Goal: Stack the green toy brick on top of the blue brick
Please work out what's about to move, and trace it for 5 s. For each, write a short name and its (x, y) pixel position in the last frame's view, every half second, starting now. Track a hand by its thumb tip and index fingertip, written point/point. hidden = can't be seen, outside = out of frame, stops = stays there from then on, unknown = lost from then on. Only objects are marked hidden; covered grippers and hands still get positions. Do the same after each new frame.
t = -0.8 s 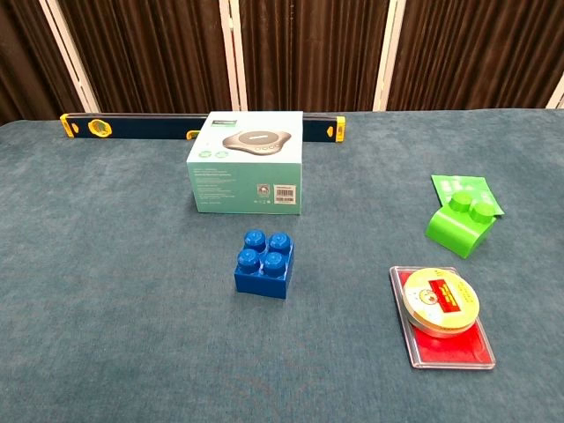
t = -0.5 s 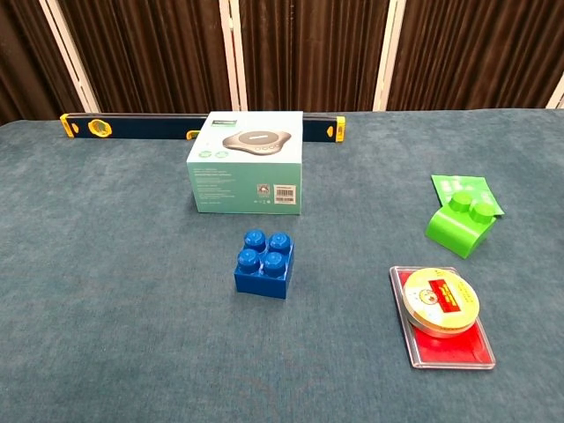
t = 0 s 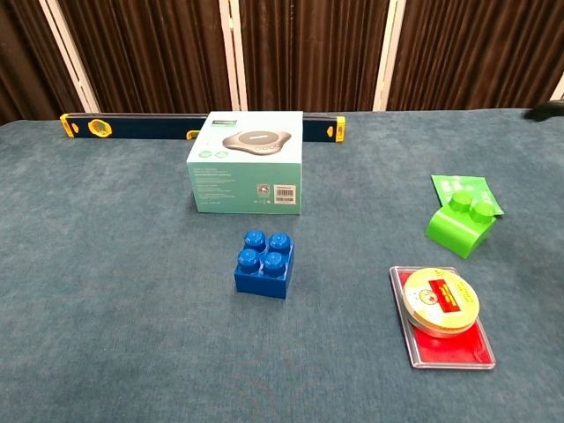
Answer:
green toy brick: (461, 224) (461, 224) (461, 224) (459, 222) (413, 209) (325, 225) (268, 227) (254, 228) (255, 236) (253, 236) (256, 231)
five-fingered robot hand: (562, 172)/(525, 115) (482, 218)/(421, 133) (487, 237)/(413, 164) (483, 236)/(431, 184) (443, 220)/(389, 172) (356, 231)/(292, 190) (298, 230)/(228, 197) (283, 231)/(213, 200) (284, 238)/(214, 208) (283, 237)/(213, 207) (285, 234)/(216, 203)

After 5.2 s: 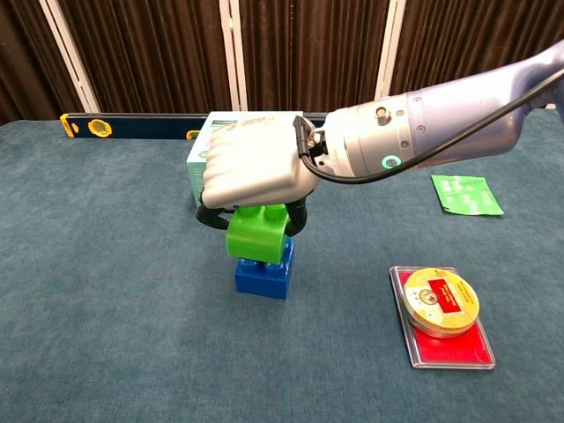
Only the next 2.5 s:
green toy brick: (258, 228) (260, 233) (266, 239) (269, 243) (274, 242) (275, 241)
five-fingered robot hand: (287, 232)/(219, 201) (289, 236)/(219, 204) (295, 243)/(227, 212) (298, 248)/(231, 217) (306, 242)/(223, 207) (367, 185)/(271, 131)

